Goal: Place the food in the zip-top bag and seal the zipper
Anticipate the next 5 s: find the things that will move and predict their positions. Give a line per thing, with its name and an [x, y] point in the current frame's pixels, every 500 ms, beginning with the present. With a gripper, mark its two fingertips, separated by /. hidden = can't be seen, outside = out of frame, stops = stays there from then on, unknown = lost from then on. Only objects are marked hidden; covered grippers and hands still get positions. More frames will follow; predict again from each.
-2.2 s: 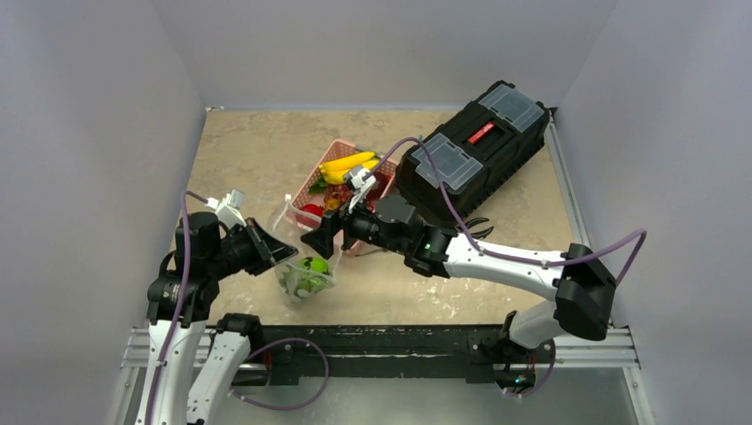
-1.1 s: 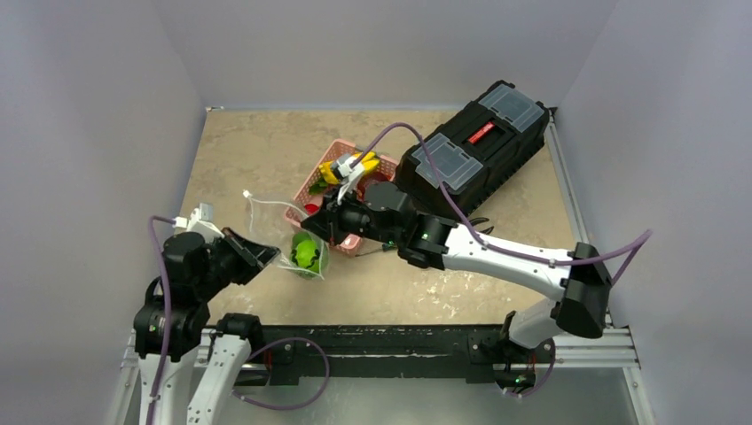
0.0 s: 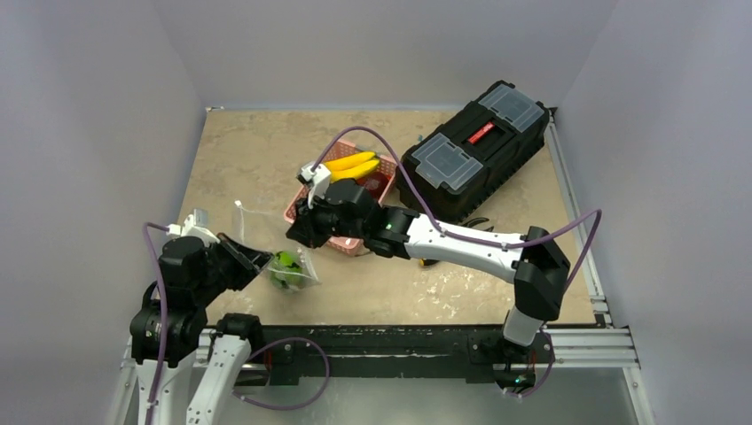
clear zip-top bag with dots: [277, 251] [272, 259] [271, 260] [270, 261] [270, 261] [280, 264] [281, 263] [284, 276] [275, 267] stops
green round fruit: [286, 265] [282, 280] [280, 280] [283, 280] [289, 277] [286, 270] [276, 265] [274, 279] [270, 261] stops
robot's right gripper: [286, 234]/[287, 233] [279, 218]/[279, 217] [304, 272]/[321, 253] [309, 297]/[317, 271] [305, 277]/[305, 277] [294, 274]/[294, 274] [297, 256]/[297, 256] [289, 272]/[307, 244] [286, 185]/[318, 163] [313, 207]/[336, 193] [320, 205]/[337, 195]

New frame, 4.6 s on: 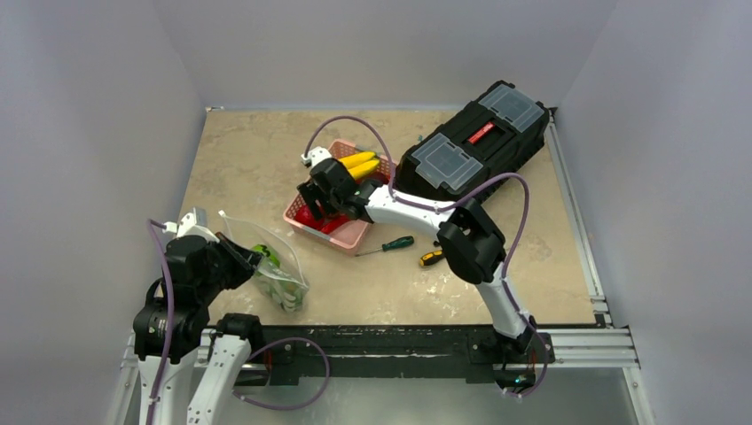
orange fruit: hidden hidden hidden [311, 197] [292, 229] [278, 255] [279, 257] [280, 259] [283, 267] [280, 282] [280, 294]
robot's right gripper: [314, 207]/[336, 193] [322, 208]/[339, 198] [326, 208]/[336, 202] [321, 182]/[331, 175] [281, 247]/[284, 233] [270, 261]/[277, 247] [273, 262]/[286, 239] [271, 260]/[285, 234] [278, 246]/[283, 238] [283, 257]/[286, 252] [284, 258]/[291, 246]

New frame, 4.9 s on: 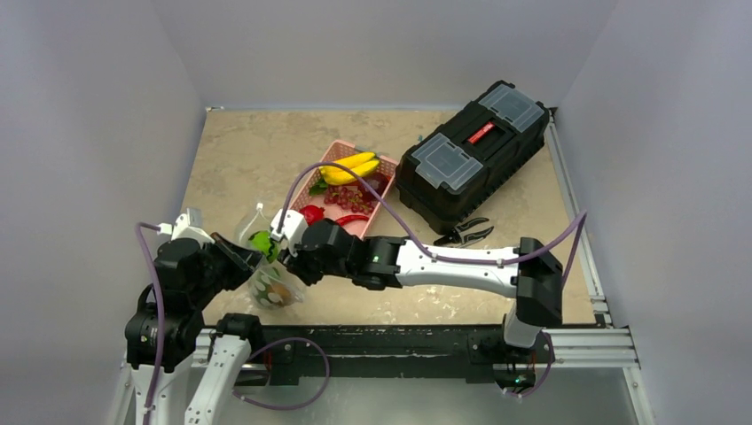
green round fruit: [264, 245] [264, 255] [263, 265] stops
orange fruit: [277, 294] [288, 296] [298, 298] stops
bright red round fruit: [310, 217] [310, 217] [310, 217] [313, 216] [315, 216] [318, 215] [320, 215] [321, 214] [321, 208] [320, 197] [295, 205]
robot's right gripper: [288, 267]/[293, 258] [281, 213]/[302, 192] [302, 194]/[331, 179] [297, 215]/[322, 205] [298, 215]/[318, 207] [302, 208]/[321, 200] [311, 178]/[318, 175] [310, 210]/[333, 199] [313, 215]/[332, 206] [314, 203]/[333, 194] [286, 228]/[297, 203]

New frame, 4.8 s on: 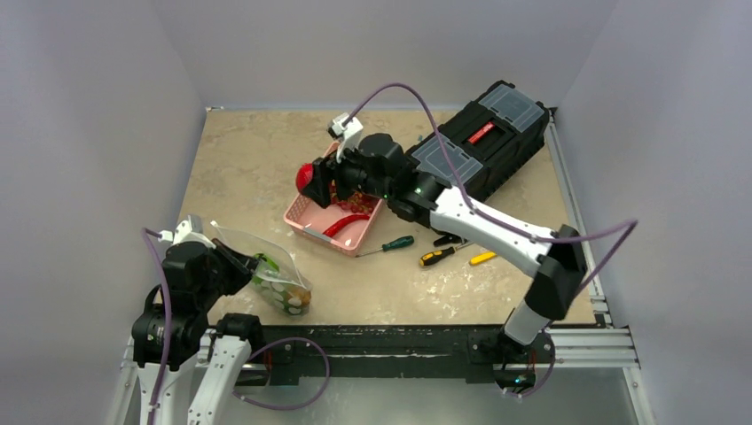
bright red round fruit: [309, 178] [272, 247] [278, 247] [274, 250] [278, 255] [282, 256] [279, 263] [282, 275] stops
robot's right gripper: [303, 190]/[322, 176] [271, 263]/[277, 236] [275, 259]/[290, 237] [269, 258]/[283, 234] [275, 269]/[285, 245] [280, 265]/[291, 241] [269, 277]/[285, 243] [279, 247]/[298, 219] [316, 194]/[343, 180] [339, 195]/[365, 181] [357, 184]/[381, 166]

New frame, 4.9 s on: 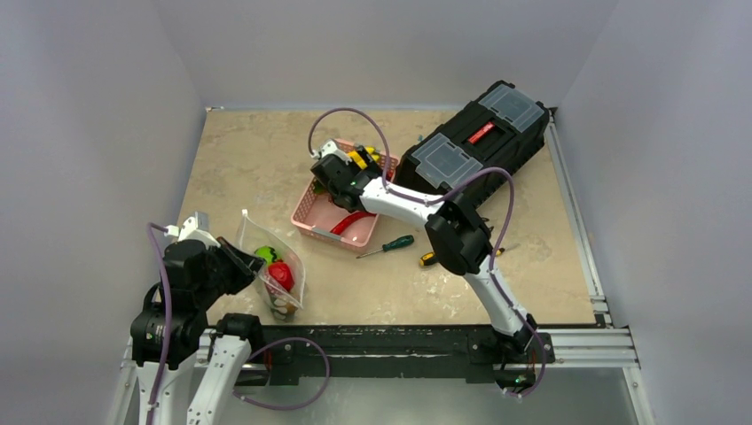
clear zip-top bag with dots: [275, 265] [275, 265] [275, 265] [275, 265] [277, 265] [279, 265] [283, 268] [286, 271] [288, 275] [293, 272] [295, 270]
green round fruit: [266, 257] [266, 257] [266, 257] [266, 257] [269, 256] [271, 257] [271, 262] [272, 267] [272, 273] [278, 272] [280, 271]
orange fruit: [286, 305] [286, 305] [286, 305] [286, 305] [286, 305] [286, 304] [293, 301] [298, 300] [301, 300] [308, 293] [310, 291]
bright red round fruit: [280, 276] [280, 276] [280, 276] [280, 276] [282, 276] [284, 276] [286, 275] [289, 276] [293, 277] [300, 269] [303, 266]
dark red round fruit: hidden hidden hidden hidden [313, 189] [280, 231] [281, 236] [283, 238] [281, 244] [281, 246] [282, 250]
yellow bananas: [353, 163] [353, 163] [353, 163] [350, 170] [359, 179] stops
robot's left gripper: [264, 260]/[264, 260] [264, 260]/[264, 260] [264, 260]/[264, 260] [264, 260]/[264, 260] [268, 259]/[268, 259] [270, 258]/[270, 258] [271, 258]/[271, 258] [272, 258]/[272, 258] [276, 256]/[276, 256] stops
robot's right gripper: [356, 185]/[379, 168] [361, 180]/[383, 163] [364, 187]/[384, 172] [361, 183]/[380, 170] [314, 178]/[333, 165] [274, 250]/[275, 231] [275, 240]/[289, 222] [270, 246]/[284, 229] [268, 250]/[282, 235] [267, 255]/[281, 239] [264, 257]/[283, 236]

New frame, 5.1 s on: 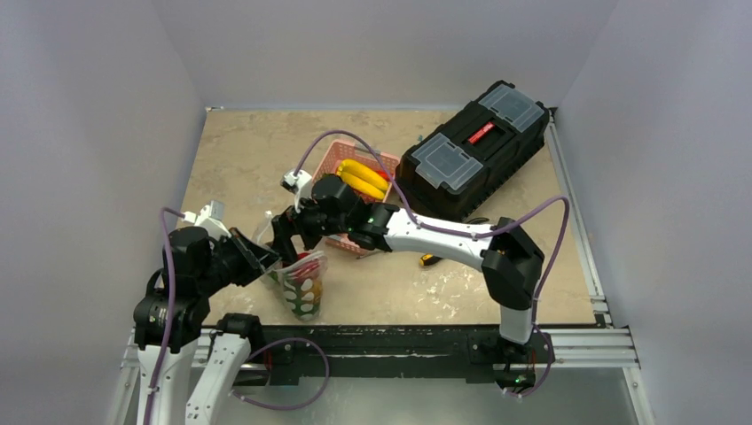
dark red round fruit: [282, 251] [281, 256] [272, 257] [267, 257] stops
red chili pepper: [351, 220] [351, 220] [351, 220] [352, 220] [352, 221] [351, 219] [347, 208] [337, 198] [296, 208] [274, 245] [271, 244]
robot's right gripper: [267, 255]/[287, 234] [279, 224]/[302, 198] [314, 181]/[346, 168] [323, 211]/[355, 212] [330, 217]/[359, 225] [343, 220]/[353, 224] [347, 209]/[351, 211] [334, 195]/[338, 195] [293, 217]/[293, 213] [278, 259]/[277, 255] [276, 259]/[276, 256]

